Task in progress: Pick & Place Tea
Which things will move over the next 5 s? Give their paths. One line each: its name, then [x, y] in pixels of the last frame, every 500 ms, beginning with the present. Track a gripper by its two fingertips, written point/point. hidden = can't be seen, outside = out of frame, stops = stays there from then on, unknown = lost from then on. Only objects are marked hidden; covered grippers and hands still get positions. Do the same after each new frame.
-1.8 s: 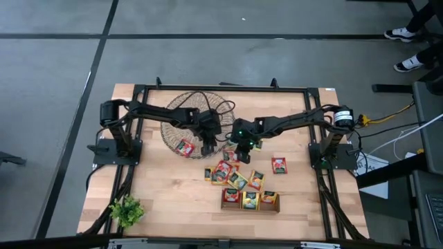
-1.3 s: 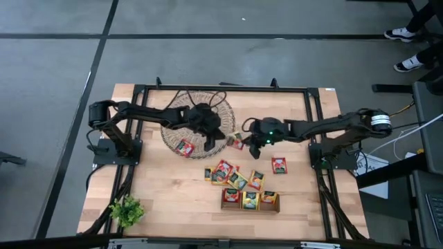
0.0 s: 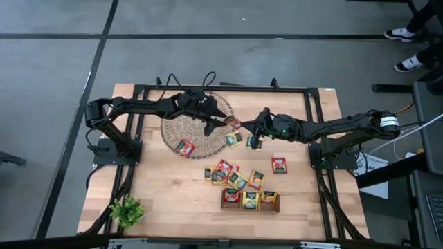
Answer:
red tea packet: [233, 122] [233, 124] [234, 129] [232, 149] [230, 170] [229, 185] [230, 192] [231, 196] stops
robot's left gripper: [227, 117]/[227, 125] [228, 120]/[228, 123] [228, 128]/[228, 128] [222, 142]/[222, 142] [220, 169]/[220, 169] [224, 185]/[224, 185] [224, 189]/[224, 189] [224, 189]/[223, 191] [226, 183]/[225, 187] [211, 156]/[211, 160] [196, 141]/[197, 144]
robot's right gripper: [241, 123]/[241, 123] [241, 123]/[241, 123] [241, 127]/[241, 125] [246, 146]/[247, 143] [263, 149]/[265, 147] [264, 146]/[265, 144] [264, 146]/[265, 144] [264, 145]/[265, 143] [264, 145]/[265, 143] [262, 146]/[263, 144] [244, 146]/[244, 144]

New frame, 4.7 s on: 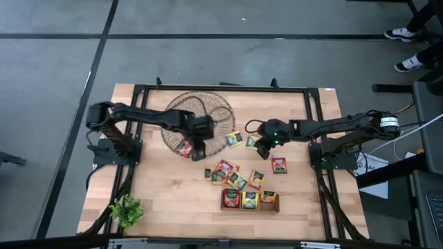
red tea packet: [185, 148] [186, 148] [191, 149] [202, 149] [213, 149] stops
round woven placemat: [198, 124] [198, 124] [200, 125] [206, 125] [211, 125] [211, 125] [210, 125] [210, 125] [210, 125] [210, 126] [208, 129]
robot's left gripper: [205, 148]/[205, 151] [189, 142]/[190, 144] [186, 151]/[187, 152] [207, 149]/[207, 150] [211, 145]/[212, 146] [203, 146]/[204, 146] [202, 145]/[204, 147] [202, 146]/[206, 149] [203, 149]/[206, 151] stops
robot's right gripper: [254, 146]/[255, 144] [237, 147]/[237, 146] [227, 152]/[227, 151] [227, 151]/[227, 151] [222, 151]/[222, 151] [219, 151]/[219, 151] [219, 151]/[219, 151] [217, 150]/[217, 150] [217, 150]/[217, 149] [217, 150]/[217, 149] [216, 154]/[217, 151]

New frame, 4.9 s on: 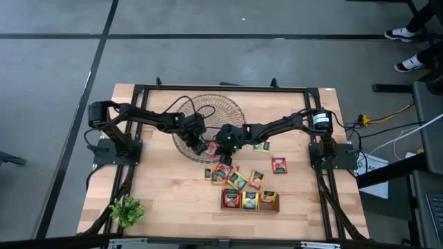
red tea packet: [212, 149] [214, 155] [217, 162] [220, 168] [227, 176] [231, 185] [232, 192] [232, 193] [231, 192] [231, 195] [231, 197]
robot's left gripper: [204, 151]/[204, 151] [197, 147]/[197, 147] [205, 156]/[205, 156] [213, 165]/[213, 165] [219, 177]/[219, 177] [224, 182]/[224, 182] [224, 189]/[224, 189] [224, 189]/[224, 189] [223, 186]/[223, 187] [224, 180]/[223, 183] [223, 170]/[222, 174]
robot's right gripper: [217, 154]/[217, 151] [217, 149]/[217, 146] [244, 142]/[244, 139] [267, 131]/[268, 128] [273, 127]/[275, 124] [273, 130]/[275, 127] [271, 132]/[273, 129] [271, 132]/[272, 129] [271, 132]/[272, 129] [266, 136]/[267, 133] [263, 160]/[261, 158]

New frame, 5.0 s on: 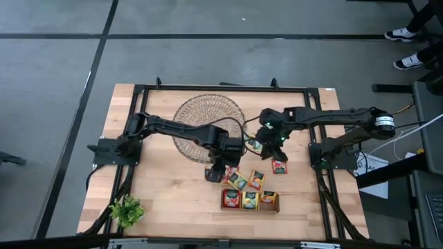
yellow tea packet: [237, 181] [237, 181] [237, 181] [237, 181] [237, 181] [237, 181] [236, 181] [233, 182] [221, 183] [209, 183] [202, 183]
red tea packet: [223, 169] [223, 169] [223, 169] [223, 169] [223, 169] [223, 169] hidden hidden hidden hidden [181, 167]
orange tea packet: [219, 178] [219, 178] [219, 178] [219, 178] [219, 178] [219, 178] [217, 179] [213, 180] [198, 181] [183, 182] [174, 183]
orange tea packet: [212, 174] [212, 174] [212, 174] [212, 174] [212, 174] [212, 173] [210, 173] [206, 172] [193, 172] [180, 172] [172, 172]
orange and red tea packet: [230, 170] [230, 170] [230, 170] [230, 170] [230, 170] [230, 170] [229, 171] [226, 172] [213, 173] [201, 173] [193, 174]
robot's left gripper: [223, 170]/[222, 174] [216, 168]/[215, 171] [219, 168]/[219, 171] [213, 177]/[212, 179] [228, 174]/[226, 177] [234, 170]/[233, 173] [234, 175]/[233, 177] [221, 180]/[220, 182] [189, 184]/[188, 186] [213, 160]/[212, 162] [217, 154]/[217, 157]
robot's right gripper: [263, 160]/[261, 158] [263, 158]/[263, 155] [264, 160]/[264, 157] [276, 169]/[277, 167] [270, 168]/[270, 165] [264, 174]/[265, 172] [261, 173]/[260, 170] [259, 170]/[259, 167] [261, 169]/[261, 166] [261, 175]/[261, 172] [258, 182]/[257, 180]

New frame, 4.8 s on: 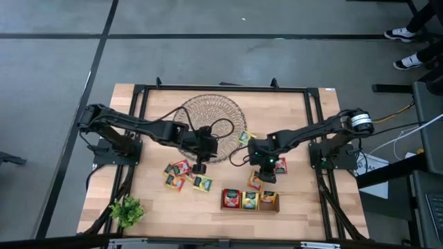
round woven placemat: [209, 129] [209, 129] [209, 129] [209, 129] [209, 129] [209, 128] [199, 125] [183, 126] stops
wooden tea box: [251, 201] [251, 201] [251, 201] [251, 201] [251, 201] [251, 201] [251, 201] [251, 201] [251, 201] [251, 201] [247, 193]
red tea packet: [279, 165] [280, 165] [281, 165] hidden hidden hidden hidden hidden hidden [279, 155] [279, 155]
orange tea packet: [256, 181] [262, 177] [267, 174] [280, 170] stops
robot's left gripper: [217, 155]/[216, 157] [217, 153]/[217, 156] [217, 153]/[217, 156] [216, 150]/[216, 152] [215, 145]/[215, 146] [213, 148]/[213, 148] [199, 144]/[199, 144] [182, 130]/[182, 130] [208, 149]/[208, 149] [210, 156]/[210, 156] [211, 153]/[211, 153]
robot's right gripper: [261, 180]/[261, 177] [257, 182]/[257, 180] [266, 177]/[266, 174] [283, 171]/[283, 168] [269, 161]/[268, 158] [265, 160]/[264, 156] [265, 159]/[264, 156] [264, 159]/[264, 156] [266, 194]/[264, 191] [272, 219]/[271, 216] [274, 214]/[274, 214]

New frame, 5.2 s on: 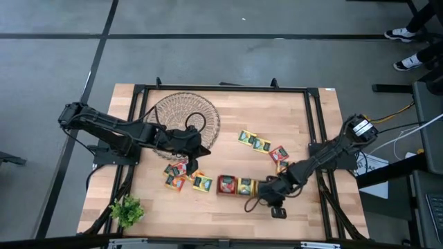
red tea packet: [227, 184] [218, 165] [215, 161] stops
red tea packet: [227, 183] [218, 165] [215, 160] stops
wooden tea box: [245, 187] [236, 167] [231, 156] stops
yellow tea packet: [202, 183] [201, 185] [201, 185] [201, 185] [201, 185] [201, 185] [201, 186] [205, 191] [208, 196] stops
orange and red tea packet: [193, 174] [193, 174] [193, 174] [193, 174] hidden hidden hidden hidden hidden [195, 192] [197, 196]
robot's left gripper: [211, 153]/[211, 153] [210, 153]/[210, 153] [207, 153]/[207, 154] [195, 175]/[195, 175] [195, 185]/[194, 185] [195, 183]/[194, 185] [197, 177]/[196, 180] [196, 183]/[196, 185] [202, 193]/[202, 193] [208, 191]/[208, 191] [210, 193]/[210, 194]
robot's right gripper: [268, 206]/[268, 206] [257, 183]/[257, 182] [242, 162]/[243, 161] [245, 185]/[245, 184] [242, 175]/[242, 174] [241, 179]/[241, 178] [235, 181]/[235, 181] [230, 183]/[230, 182] [224, 194]/[224, 193] [219, 199]/[219, 199] [219, 198]/[219, 197]

